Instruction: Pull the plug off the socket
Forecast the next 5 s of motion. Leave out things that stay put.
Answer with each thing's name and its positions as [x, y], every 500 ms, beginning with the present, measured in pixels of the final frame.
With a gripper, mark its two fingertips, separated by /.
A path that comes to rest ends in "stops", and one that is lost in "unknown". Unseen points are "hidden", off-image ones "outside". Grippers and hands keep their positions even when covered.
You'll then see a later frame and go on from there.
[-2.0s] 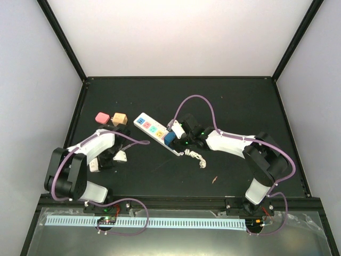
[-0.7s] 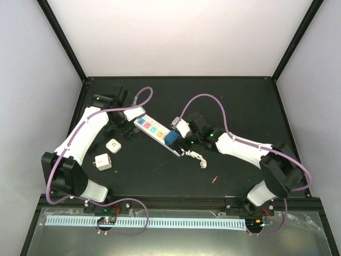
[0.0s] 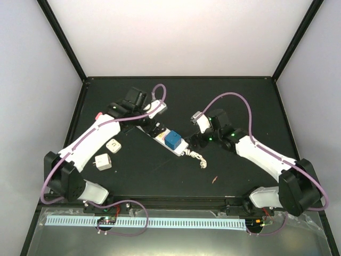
blue cube plug: [173, 140] [173, 140] [172, 140] [172, 141] [171, 141] [170, 142] [169, 142] [168, 142] [168, 142] [168, 136] [156, 137]
left gripper: [153, 137]/[164, 128] [170, 150]/[180, 141] [168, 151]/[179, 142] [167, 152]/[178, 144] [165, 152]/[177, 145] [163, 152]/[176, 145] [162, 152]/[174, 145] [161, 152]/[174, 145] [161, 151]/[173, 144] [160, 146]/[172, 138] [147, 146]/[160, 140]
right gripper: [186, 140]/[193, 149] [195, 136]/[201, 143] [193, 139]/[199, 146] [191, 142]/[196, 148] [185, 144]/[190, 150] [180, 145]/[184, 149] [177, 146]/[180, 150] [175, 149]/[178, 152] [173, 149]/[176, 152] [171, 147]/[174, 150] [172, 146]/[175, 149]

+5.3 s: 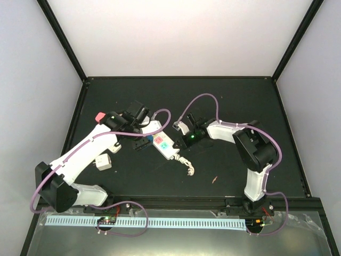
blue cube plug: [146, 139] [130, 152] [115, 166] [118, 167] [125, 165] stops
white power strip: [156, 135] [156, 135] [156, 135] [156, 135] [156, 135] [156, 135] [156, 135] [156, 135] [160, 133] [184, 124] [213, 121]
left gripper: [136, 149]/[151, 143] [126, 161]/[134, 152] [117, 172]/[117, 160] [120, 173]/[118, 161] [125, 170]/[128, 161] [127, 158]/[137, 152] [121, 142]/[131, 131] [123, 139]/[133, 126] [124, 139]/[134, 125] [124, 138]/[135, 124] [126, 137]/[136, 124]
right gripper: [173, 146]/[176, 149] [175, 145]/[178, 148] [176, 144]/[179, 147] [177, 143]/[181, 146] [178, 142]/[183, 146] [172, 141]/[178, 146] [159, 141]/[169, 146] [157, 149]/[170, 140] [162, 146]/[175, 137] [184, 137]/[197, 130] [209, 132]/[224, 126]

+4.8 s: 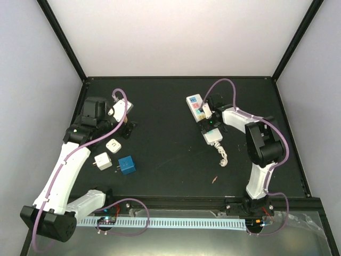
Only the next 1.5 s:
white power strip: [204, 119] [226, 122] stops
left gripper: [125, 138]/[136, 124] [127, 135]/[137, 123] [119, 118]/[125, 108] [113, 118]/[116, 107]
right gripper: [202, 131]/[216, 125] [220, 132]/[236, 128] [222, 113]/[225, 123] [226, 104]/[230, 114]

